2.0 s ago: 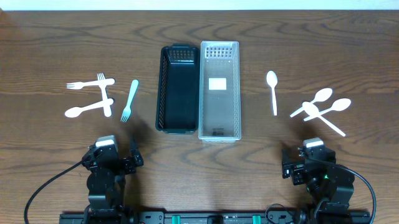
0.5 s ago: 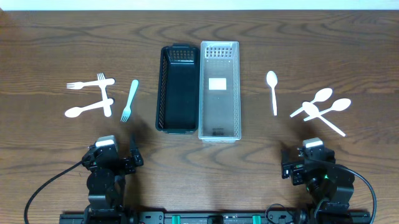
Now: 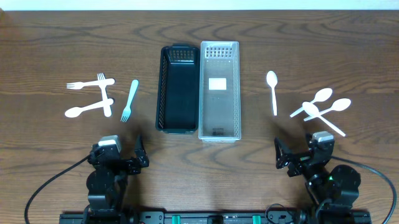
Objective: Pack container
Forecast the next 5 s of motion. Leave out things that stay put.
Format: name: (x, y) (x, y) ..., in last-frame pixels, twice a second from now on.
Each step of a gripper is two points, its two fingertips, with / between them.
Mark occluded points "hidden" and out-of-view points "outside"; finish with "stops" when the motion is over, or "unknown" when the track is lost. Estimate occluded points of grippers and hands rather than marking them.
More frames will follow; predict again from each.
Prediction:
white plastic spoon: (323, 119) (323, 119) (323, 119) (323, 119) (323, 119) (323, 123) (321, 116) (247, 64) (221, 89) (215, 95) (215, 96)
robot's left gripper: (108, 140)/(139, 137) (102, 114)/(135, 109) (105, 97)/(138, 94) stops
robot's right gripper: (276, 139)/(304, 134) (283, 108)/(312, 109) (304, 96)/(334, 95) (316, 116)/(336, 115) (317, 122)/(329, 121) (323, 124)/(323, 124) (318, 114)/(318, 114) (240, 70)/(240, 70) (216, 87)/(226, 87) (286, 55)/(298, 57) (275, 87)/(285, 89)

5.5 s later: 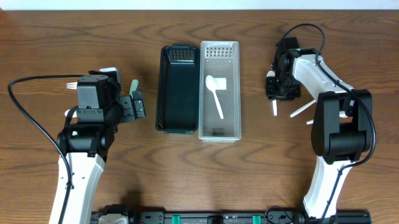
white plastic spoon: (272, 92) (250, 80) (228, 67) (222, 90) (221, 96) stops
white plastic spoon: (312, 102) (312, 102) (312, 102) (312, 102) (312, 102) (312, 102) (312, 102) (311, 102) (310, 102) (303, 102) (277, 103)
robot's right gripper: (271, 99)/(279, 99) (276, 100)/(276, 100) (232, 69)/(232, 69) (212, 93)/(223, 92) (298, 66)/(315, 72) (308, 97)/(319, 108) (310, 92)/(317, 102) (313, 94)/(320, 104) (311, 102)/(316, 108) (301, 99)/(301, 99) (246, 83)/(246, 83)

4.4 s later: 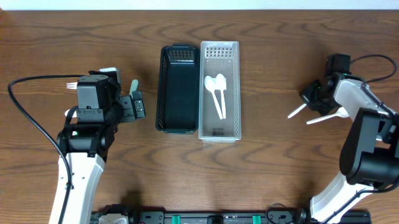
white plastic spoon: (309, 102) (282, 103) (256, 103) (230, 104) stops
robot's right gripper: (306, 102)/(306, 102) (255, 78)/(255, 78) (228, 92)/(228, 92) (231, 89)/(237, 89) (330, 100)/(338, 107) (330, 122)/(337, 131) (325, 114)/(331, 124) (325, 106)/(331, 117) (331, 103)/(335, 113) (332, 104)/(336, 115) (330, 107)/(335, 118)

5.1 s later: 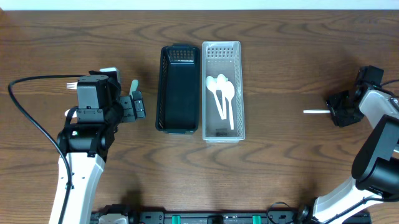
white plastic spoon: (329, 111) (327, 115) (273, 84) (228, 96) (212, 113) stops
mint green plastic fork: (130, 101) (130, 101) (130, 101) (130, 101) (130, 101) (130, 101) (130, 101) (130, 101) (130, 101) (135, 93) (147, 75)
robot's left gripper: (106, 100)/(138, 96) (106, 100)/(138, 96) (106, 100)/(138, 96) (106, 100)/(138, 96) (106, 100)/(138, 97) (93, 103)/(122, 97) (109, 94)/(131, 95) (125, 93)/(141, 97) (127, 96)/(139, 99) (132, 100)/(134, 101) (129, 72)/(131, 72)
robot's right gripper: (330, 107)/(334, 118) (327, 115)/(327, 115) (271, 73)/(271, 73) (222, 93)/(228, 93) (246, 63)/(261, 63) (315, 74)/(331, 82) (315, 75)/(331, 82) stops

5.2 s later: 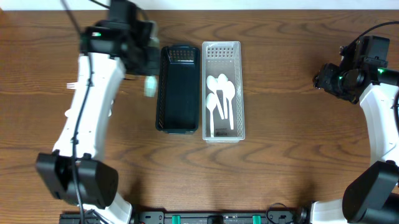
white wide-handled spoon: (89, 108) (89, 108) (89, 108) (89, 108) (89, 108) (89, 108) (89, 108) (89, 110) (93, 104) (128, 89) (171, 76)
mint green plastic fork: (152, 68) (176, 89) (185, 95) stops
robot's left gripper: (152, 66)/(155, 66) (168, 80)/(181, 80) (111, 67)/(133, 64) (88, 97)/(104, 89) (87, 107)/(93, 89) (93, 109)/(94, 92) (98, 115)/(98, 101) (98, 112)/(98, 105) (105, 103)/(106, 101) (122, 77)/(125, 76) (168, 85)/(174, 87)
robot's right gripper: (314, 78)/(330, 85) (313, 80)/(329, 88) (313, 81)/(329, 89) (313, 81)/(329, 89) (312, 81)/(330, 89) (312, 81)/(330, 90) (312, 82)/(329, 90) (312, 84)/(329, 92) (312, 84)/(329, 92) (312, 86)/(328, 94) (311, 87)/(328, 95)

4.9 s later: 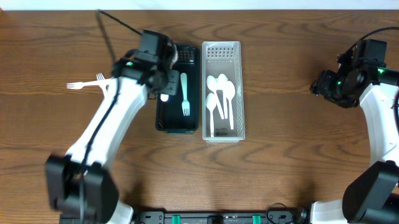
white wide-handled spoon: (170, 73) (175, 86) (179, 96) stops
white plastic fork: (90, 84) (90, 84) (90, 84) (90, 84) (90, 84) (90, 85) (91, 86) (92, 86) (93, 86) (106, 77) (173, 78)
robot's left gripper: (166, 81)/(169, 82) (138, 70)/(160, 70) (92, 98)/(97, 83) (98, 92)/(96, 78) (97, 92)/(94, 80) (97, 89)/(94, 81) (96, 87)/(95, 83) (99, 86)/(99, 84) (97, 88)/(97, 87) (124, 75)/(124, 75) (166, 87)/(185, 92)
robot's right gripper: (311, 87)/(328, 95) (311, 88)/(328, 96) (310, 88)/(329, 96) (310, 89)/(328, 97) (310, 92)/(327, 101) stops

